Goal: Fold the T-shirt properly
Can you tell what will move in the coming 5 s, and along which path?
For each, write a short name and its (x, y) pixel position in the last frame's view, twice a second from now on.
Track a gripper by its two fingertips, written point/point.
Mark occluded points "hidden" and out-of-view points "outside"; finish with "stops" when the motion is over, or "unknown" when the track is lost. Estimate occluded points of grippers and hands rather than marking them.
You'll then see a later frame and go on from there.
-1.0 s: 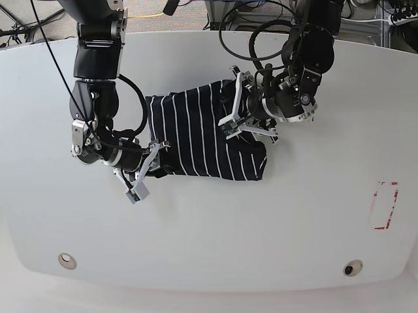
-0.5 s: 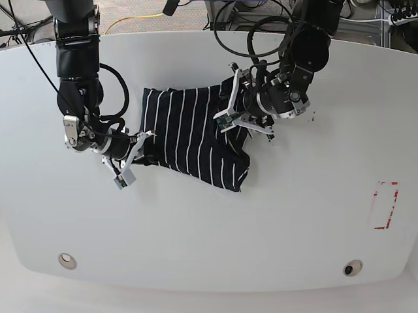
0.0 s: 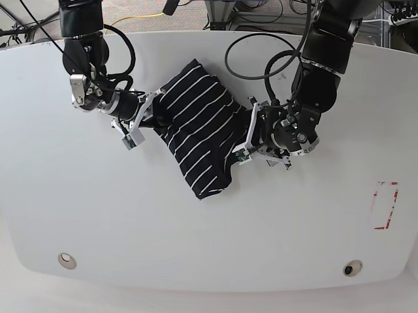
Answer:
black T-shirt with white stripes: (202, 127) (227, 133) (233, 133) (240, 133) (325, 130) (395, 126) (401, 121) hidden (401, 121) stops
robot's left gripper: (254, 147)/(244, 128) (272, 183)/(261, 164) (261, 181)/(242, 165) (253, 156)/(226, 146) (337, 164)/(313, 155) (407, 142)/(387, 129) outside/(411, 147) (374, 180)/(347, 168) (345, 112)/(316, 104) (329, 27)/(302, 19) outside
robot's right gripper: (170, 126)/(165, 128) (199, 112)/(194, 114) (210, 122)/(205, 124) (165, 135)/(160, 137) (144, 138)/(139, 138) (140, 136)/(135, 137) (138, 138)/(133, 138) (126, 141)/(120, 142) (119, 95)/(113, 96) (116, 22)/(110, 22) outside

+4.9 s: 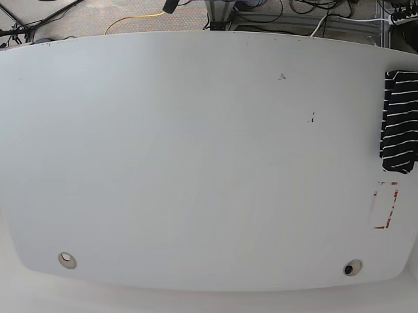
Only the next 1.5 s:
robot's left gripper: (318, 0)/outside outside (301, 3)/(283, 1) (301, 4)/(282, 2)

